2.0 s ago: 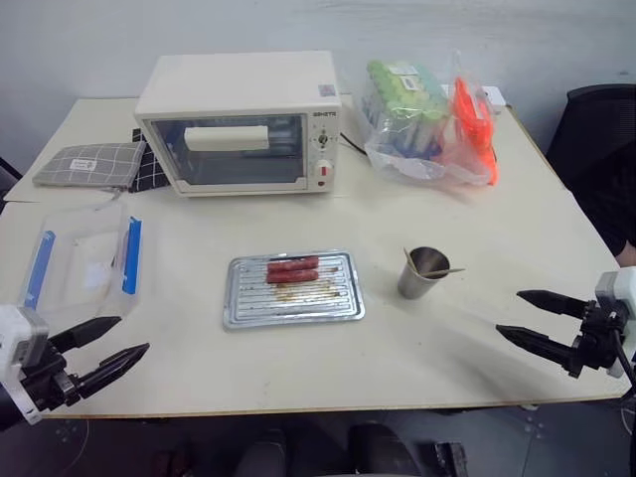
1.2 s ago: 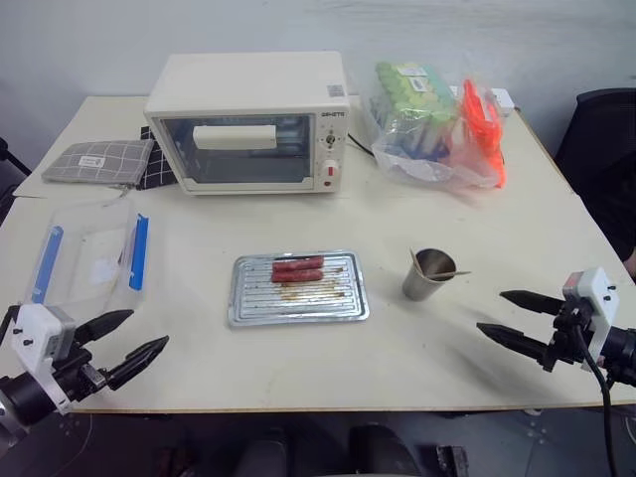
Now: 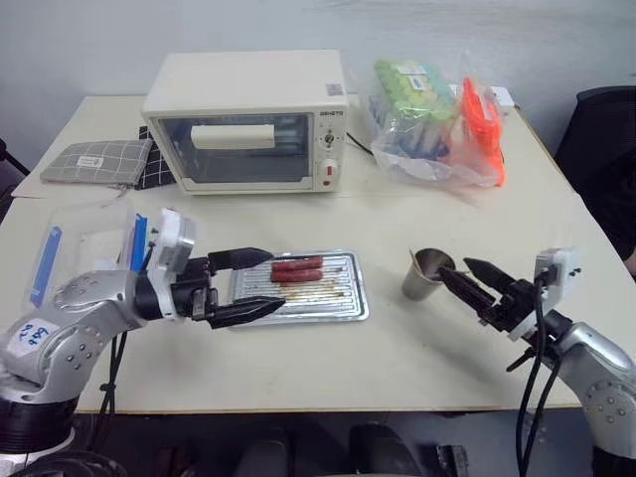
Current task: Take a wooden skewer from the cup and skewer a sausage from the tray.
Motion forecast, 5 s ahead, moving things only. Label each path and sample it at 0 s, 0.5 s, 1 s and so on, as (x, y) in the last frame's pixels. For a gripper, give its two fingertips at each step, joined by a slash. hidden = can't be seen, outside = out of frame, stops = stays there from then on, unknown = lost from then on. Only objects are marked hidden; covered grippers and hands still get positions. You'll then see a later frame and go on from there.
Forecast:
wooden skewer: (441, 276) (437, 273) (438, 272) (431, 273) (439, 238) (410, 200) (384, 190) (390, 178) (390, 176) (332, 165) (265, 173)
steel cup: (428, 274) (424, 274) (424, 274) (410, 284) (404, 287) stops
left gripper: (274, 255)/(286, 300) (286, 247)/(298, 293) (293, 244)/(303, 290) (300, 243)/(308, 290) (315, 235)/(324, 285) (346, 193)/(361, 242) (365, 185)/(377, 213) (365, 186)/(375, 200) (376, 181)/(381, 188) (320, 171)/(326, 177) (253, 180)/(259, 187)
right gripper: (437, 269)/(463, 258) (441, 260)/(446, 255) (443, 247)/(448, 242) (443, 241)/(447, 236) (458, 190)/(462, 185) (440, 135)/(444, 130) (417, 126)/(422, 121) (424, 111)/(429, 105) (424, 109)/(429, 104) (423, 114)/(427, 109) (387, 156)/(394, 145)

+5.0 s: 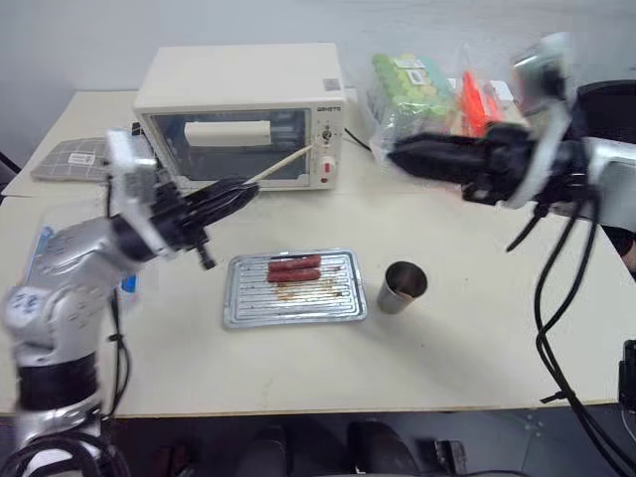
wooden skewer: (265, 173) (200, 218) (159, 252) (151, 260) (154, 259) (157, 255) (163, 250) (162, 246) (170, 247) (197, 269) (227, 270)
red sausage: (294, 275) (290, 275) (286, 275) (282, 276) (281, 277) (278, 279) (280, 282) (280, 282) (282, 283) (327, 245) (333, 247)
steel cup: (401, 287) (398, 287) (395, 285) (391, 284) stops
left gripper: (253, 180)/(259, 187) (184, 225)/(190, 232) (143, 258)/(149, 265) (135, 267)/(141, 273) (138, 264)/(144, 271) (141, 261)/(147, 267) (150, 255)/(156, 261) (147, 251)/(153, 257) (156, 252)/(161, 258) (181, 272)/(186, 279) (210, 270)/(214, 279)
right gripper: (387, 156)/(394, 145) (325, 221)/(325, 207) (282, 268)/(278, 252) (281, 285)/(279, 268) (280, 287)/(278, 270) (278, 286)/(276, 272) (280, 288)/(278, 276) (280, 289)/(278, 277) (282, 289)/(280, 277) (320, 253)/(319, 240) (325, 255)/(325, 241)

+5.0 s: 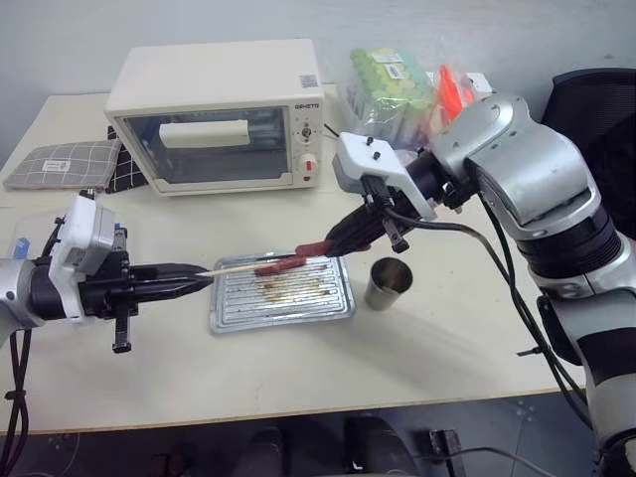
wooden skewer: (227, 270) (240, 267) (245, 262) (245, 258) (247, 258) (246, 258) (250, 255) (264, 253) (271, 252) (200, 243) (102, 239)
red sausage: (333, 247) (331, 249) (335, 250) (337, 252) (335, 254) (334, 252) (332, 250) (329, 249) (321, 247) (238, 227) (122, 214)
left gripper: (210, 270)/(214, 279) (225, 265)/(229, 275) (229, 260)/(233, 270) (229, 256)/(233, 266) (231, 256)/(235, 265) (230, 256)/(234, 265) (233, 254)/(237, 263) (248, 250)/(252, 260) (256, 247)/(260, 257) (186, 248)/(191, 256) (72, 245)/(84, 248)
right gripper: (325, 255)/(325, 241) (324, 258)/(324, 242) (328, 259)/(328, 243) (330, 261)/(331, 245) (327, 262)/(328, 246) (326, 260)/(327, 244) (324, 258)/(325, 242) (321, 257)/(322, 241) (319, 254)/(318, 233) (322, 235)/(319, 200) (326, 199)/(328, 159)

